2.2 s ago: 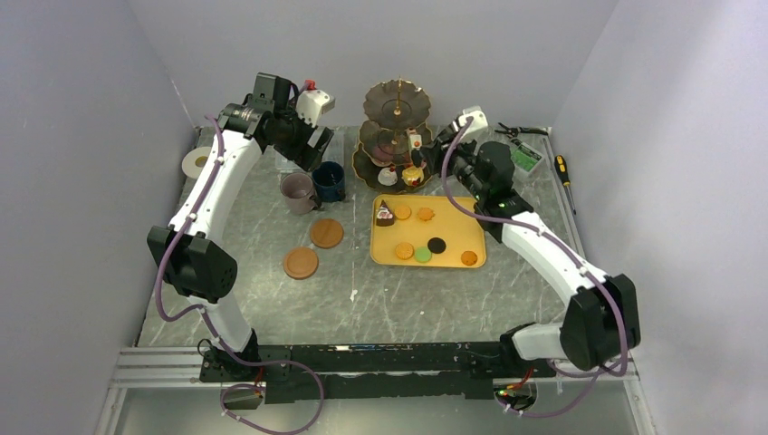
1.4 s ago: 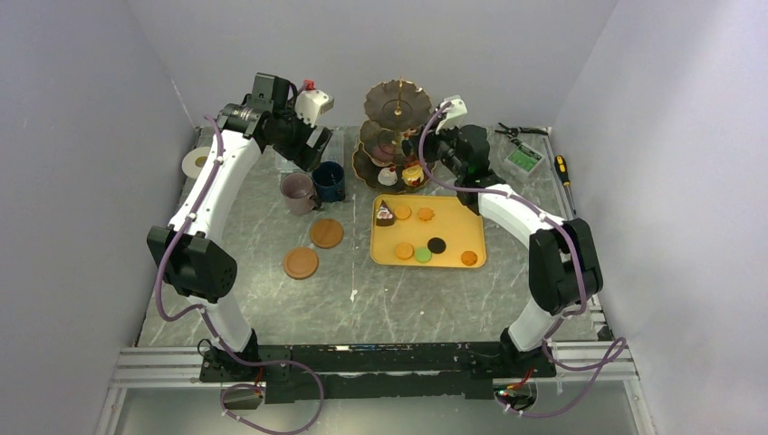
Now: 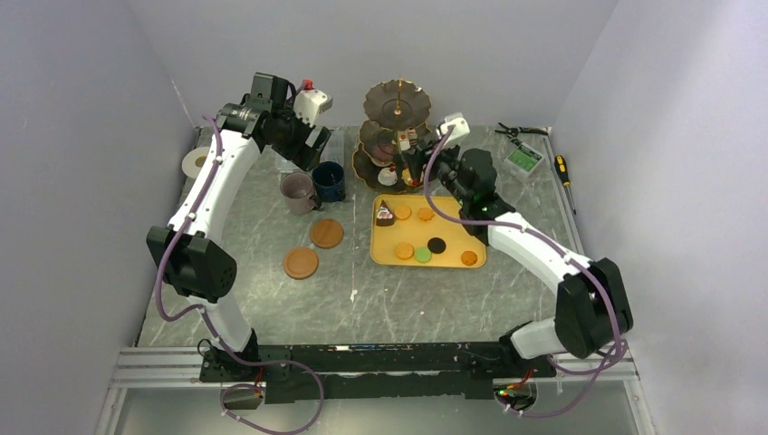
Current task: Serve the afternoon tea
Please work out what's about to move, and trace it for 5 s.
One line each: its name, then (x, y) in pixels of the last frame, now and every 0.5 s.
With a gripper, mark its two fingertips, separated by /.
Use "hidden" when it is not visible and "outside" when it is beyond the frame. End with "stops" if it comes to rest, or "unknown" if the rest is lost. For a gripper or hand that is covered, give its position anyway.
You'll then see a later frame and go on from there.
chocolate cake slice: (384, 214) (384, 214) (383, 213) (383, 213) (386, 174) (386, 153) stops
robot's left gripper: (292, 145)/(318, 164) (293, 146)/(319, 164) (293, 148)/(319, 166) (293, 148)/(319, 166) (293, 148)/(319, 166) (293, 148)/(319, 166) (294, 148)/(320, 167) (309, 125)/(333, 144) (352, 113)/(369, 136) (378, 102)/(389, 125) (388, 95)/(396, 114)
robot's right gripper: (403, 152)/(423, 144) (383, 203)/(403, 193) (380, 212)/(398, 203) (382, 205)/(394, 199) (403, 154)/(416, 148) (390, 146)/(402, 140) (386, 141)/(402, 136) (391, 144)/(413, 138) (421, 151)/(443, 145) (436, 167)/(457, 163) (440, 176)/(460, 173)

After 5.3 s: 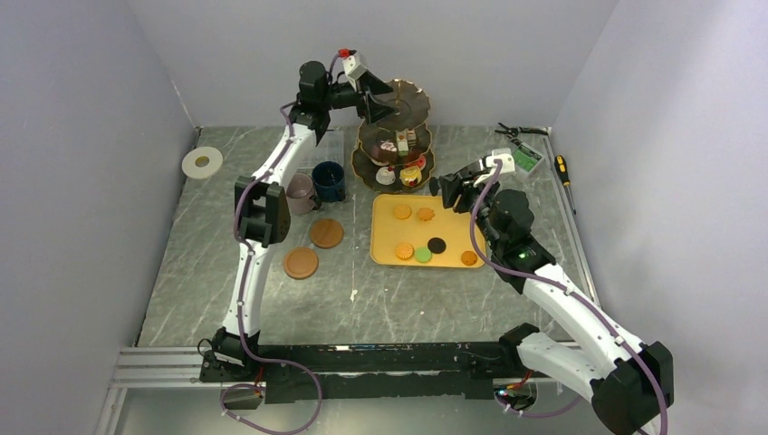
robot's left gripper: (393, 91)/(399, 111) (404, 99)/(405, 106) (409, 98)/(409, 98) (408, 98)/(408, 98) (397, 101)/(400, 102) (356, 78)/(379, 95) (384, 90)/(388, 113) (395, 91)/(396, 116) (407, 102)/(407, 115) (409, 100)/(409, 101) (404, 92)/(405, 93)

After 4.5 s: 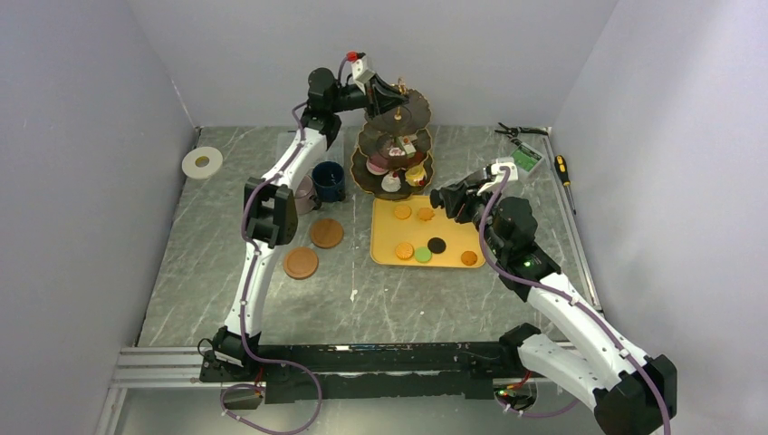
chocolate cake slice: (396, 155) (400, 148) (403, 147) (402, 149) (402, 149) (402, 149) (404, 146) (409, 140) stops
robot's left gripper: (409, 100)/(409, 101) (404, 92)/(404, 93) (399, 90)/(400, 91) (387, 90)/(404, 107) (387, 75)/(394, 98) (399, 88)/(401, 105) (400, 86)/(402, 91) (400, 88)/(402, 93) (382, 71)/(397, 99) (313, 84)/(340, 106) (273, 151)/(302, 166)
robot's right gripper: (443, 187)/(456, 186) (443, 187)/(456, 186) (444, 188)/(457, 186) (445, 189)/(458, 187) (446, 190)/(459, 188) (446, 190)/(459, 188) (446, 190)/(459, 188) (446, 190)/(459, 188) (440, 195)/(454, 192) (428, 210)/(443, 207) (429, 222)/(448, 219)

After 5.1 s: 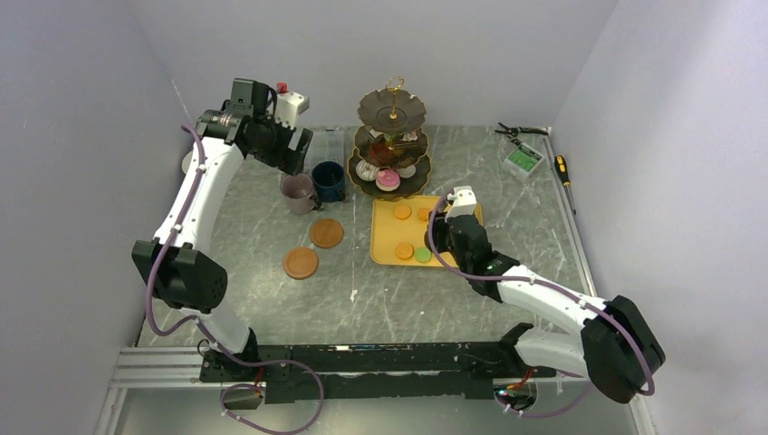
black round cookie: (437, 245) (437, 245) (437, 245) (440, 245) hidden hidden hidden hidden (397, 156) stops
robot's left gripper: (272, 155)/(302, 169) (270, 145)/(301, 160) (270, 144)/(301, 158) (267, 142)/(299, 156) (258, 142)/(290, 154) (248, 142)/(281, 153) stops
robot's right gripper: (430, 225)/(450, 222) (430, 226)/(451, 224) (431, 227)/(450, 225) (436, 228)/(452, 227) (414, 159)/(430, 158) (396, 144)/(411, 142) (397, 140)/(412, 139) (393, 146)/(415, 144) (403, 178)/(425, 174) (412, 233)/(434, 228) (417, 241)/(439, 237)

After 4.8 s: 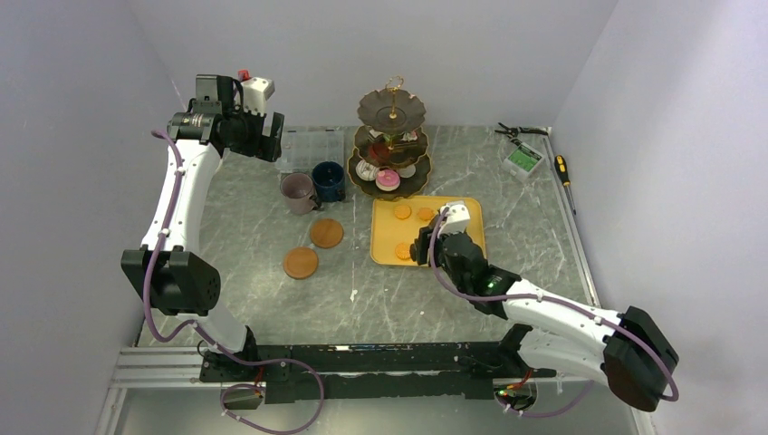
robot's right gripper: (417, 239)/(438, 234) (416, 241)/(437, 237) (420, 238)/(435, 235) (408, 206)/(422, 202) (366, 148)/(381, 144) (373, 140)/(387, 137) (372, 142)/(387, 140) (371, 142)/(394, 139) (407, 157)/(430, 153) (413, 213)/(434, 206) (394, 239)/(413, 230)

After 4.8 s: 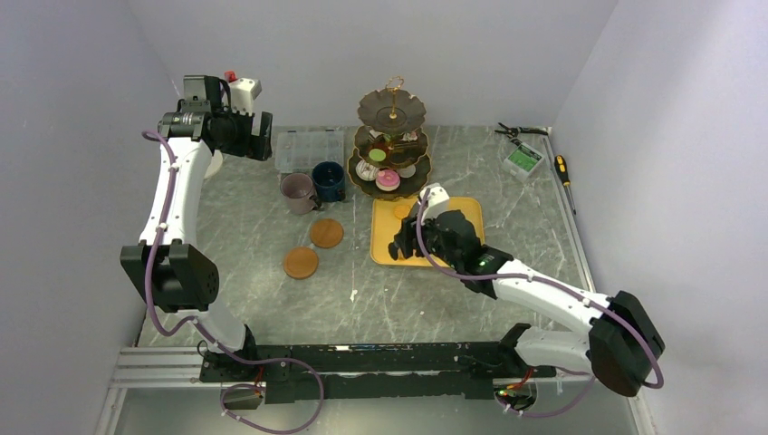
orange round biscuit: (401, 250) (401, 250) (396, 221) (383, 147) hidden hidden hidden (380, 114) stops
robot's right gripper: (396, 235)/(416, 227) (393, 237)/(413, 228) (397, 238)/(410, 233) (389, 170)/(403, 164) (369, 98)/(385, 93) (369, 99)/(388, 94) (368, 107)/(391, 99) (404, 140)/(427, 133) (418, 206)/(438, 200) stops

